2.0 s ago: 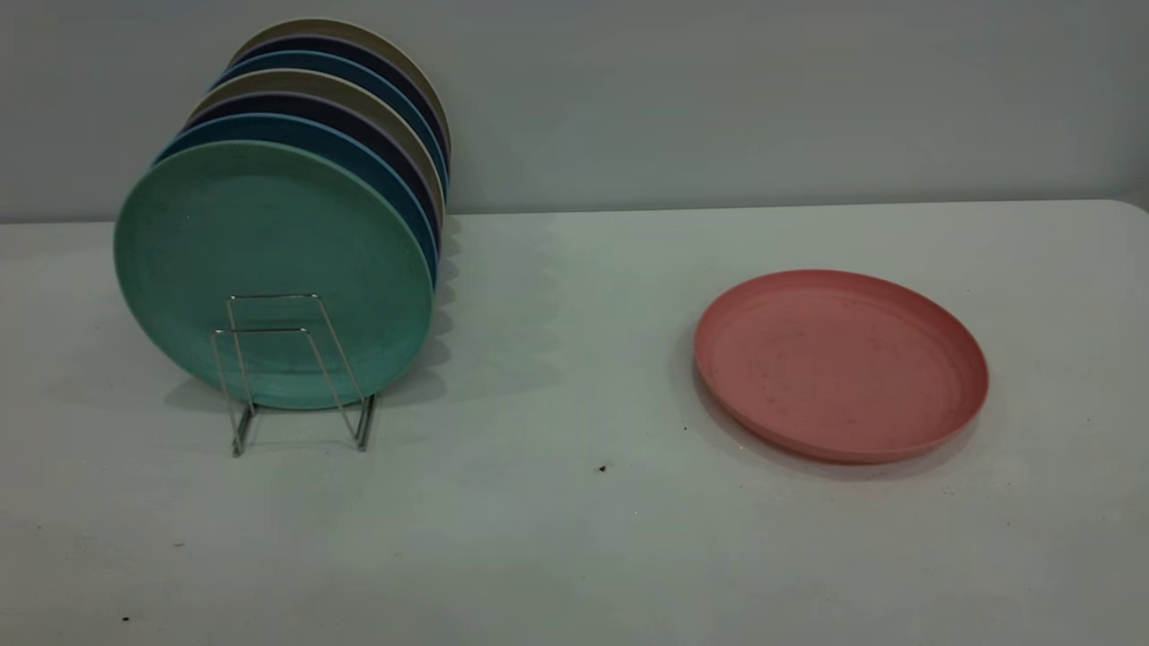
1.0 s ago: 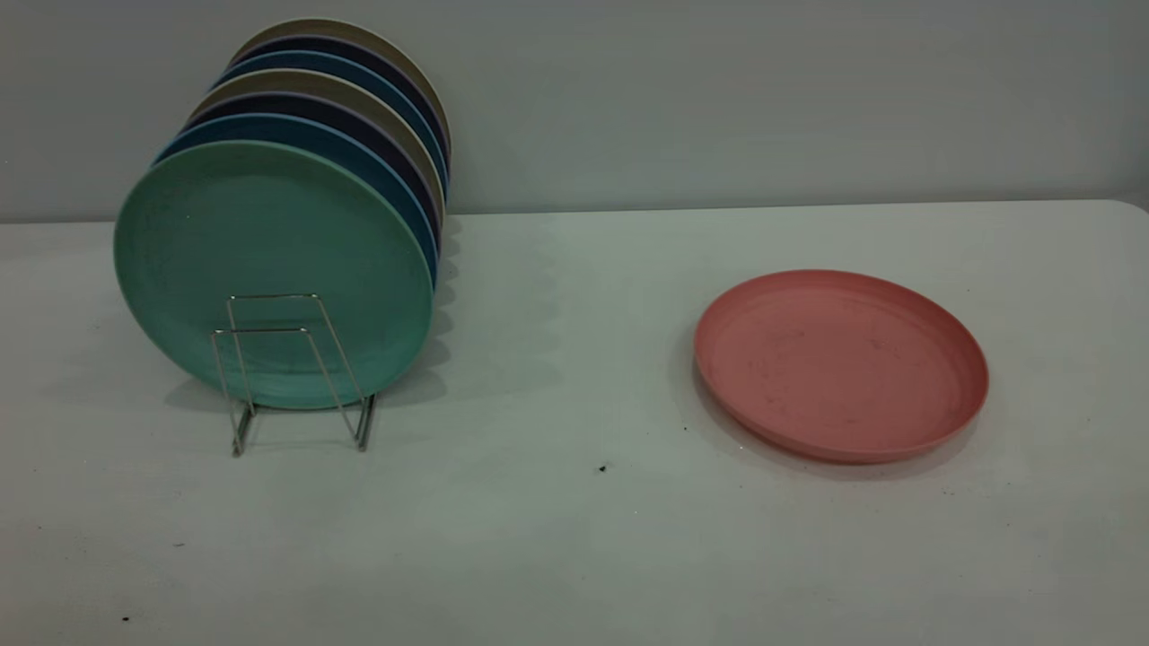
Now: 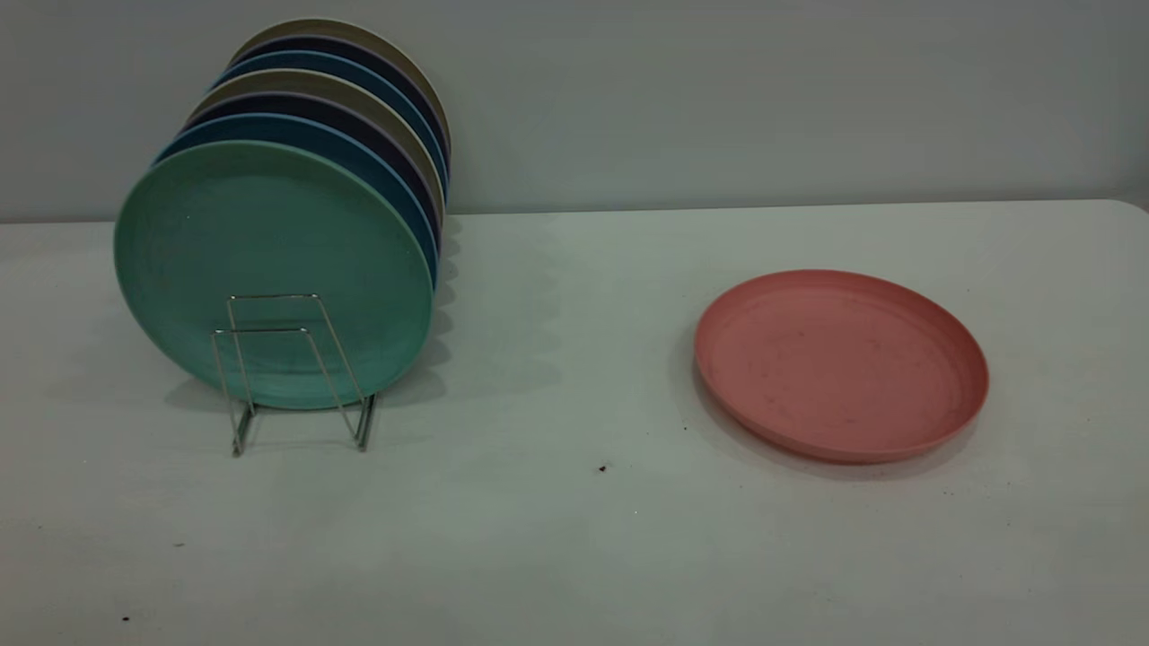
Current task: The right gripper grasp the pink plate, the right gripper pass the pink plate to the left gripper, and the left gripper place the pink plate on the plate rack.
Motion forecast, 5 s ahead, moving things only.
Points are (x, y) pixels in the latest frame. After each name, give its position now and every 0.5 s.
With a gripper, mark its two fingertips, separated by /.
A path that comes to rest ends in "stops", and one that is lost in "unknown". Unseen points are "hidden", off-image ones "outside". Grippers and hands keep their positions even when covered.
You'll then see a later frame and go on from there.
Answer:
pink plate: (840, 364) (840, 364) (840, 364) (840, 364) (840, 364) (840, 364) (832, 370) (823, 376) (809, 382) (738, 374) (669, 368)
robot's left gripper: outside outside outside outside outside/(15, 124) (57, 176)/(111, 145) (89, 105)/(136, 64) (99, 110)/(144, 68) (106, 117)/(150, 74) (240, 235)/(271, 202) (293, 278)/(323, 244)
robot's right gripper: outside outside outside (984, 167)/(1028, 169) (932, 263)/(962, 276) (1008, 296)/(1046, 317) (984, 361)/(1017, 377) (945, 384)/(973, 402) (931, 398)/(933, 399) (884, 368)/(885, 369) (786, 385)/(786, 386)

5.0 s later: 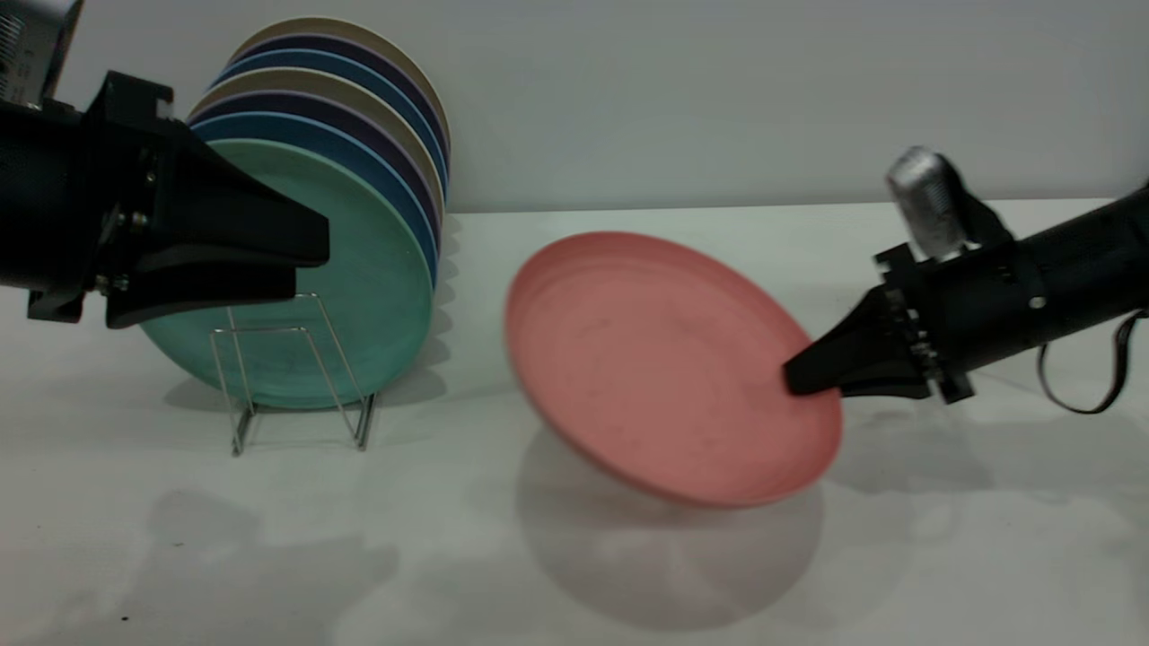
pink plate: (673, 368) (625, 369) (577, 380) (520, 396) (430, 393) (388, 396) (366, 394) (286, 376) (227, 318) (184, 229) (140, 140)
robot's left gripper: (293, 276)/(322, 242) (286, 284)/(317, 252) (285, 285)/(316, 253) (283, 287)/(314, 255) (283, 284)/(313, 254) (280, 294)/(289, 286) (260, 328)/(265, 325) (236, 271)/(242, 272) (205, 154)/(206, 160) (168, 29)/(166, 38) outside
robot's right gripper: (795, 382)/(796, 384) (737, 391)/(738, 392) (697, 400)/(698, 401) (661, 396)/(662, 397) (586, 362)/(587, 363) (568, 359)/(575, 369) (656, 303)/(689, 358) (858, 335)/(882, 364) (949, 366)/(966, 372) (967, 376)/(985, 381) (964, 373)/(982, 380)

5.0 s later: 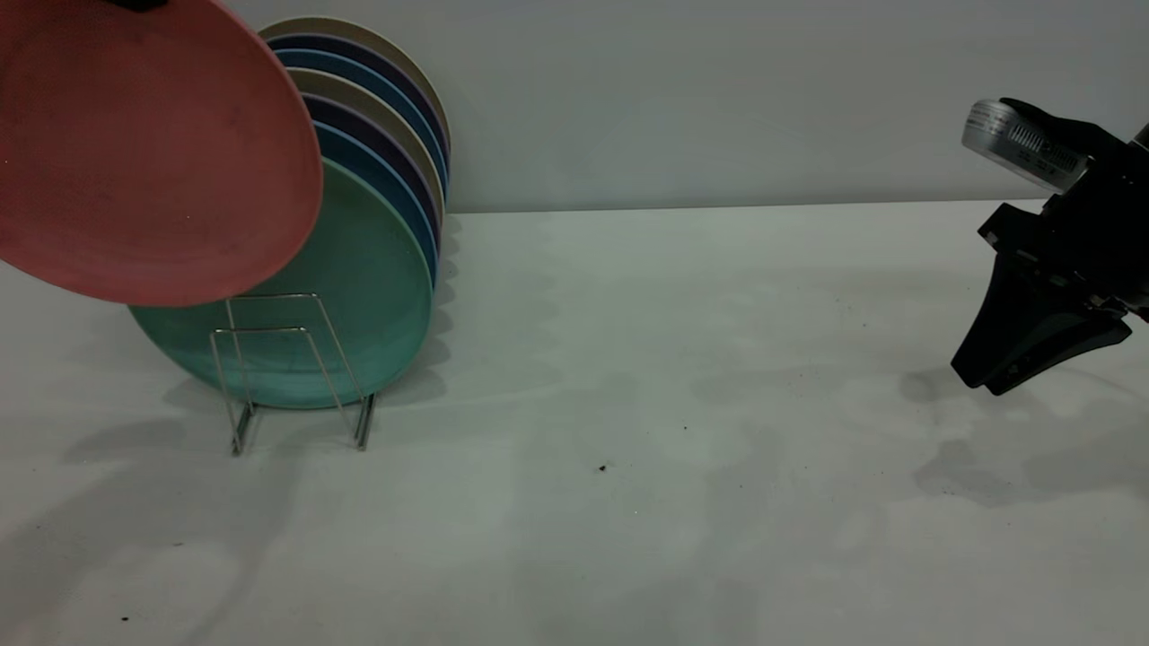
pink plate: (140, 140) (149, 143) (158, 146) (172, 166) (191, 208) (211, 249) (232, 285) (254, 311) stops
robot's left gripper: outside (190, 19)/(188, 28) (220, 22)/(217, 31) (227, 12)/(225, 21) (251, 79)/(249, 87) (271, 129)/(269, 137) (282, 125)/(266, 175) (267, 74)/(251, 132) outside outside outside
robot's right gripper: (964, 373)/(982, 380) (961, 371)/(980, 377) (961, 369)/(981, 376) (961, 367)/(982, 374) (960, 367)/(982, 374) (960, 366)/(983, 373) (960, 366)/(983, 373) (960, 366)/(983, 373) (997, 272)/(1022, 274) outside outside

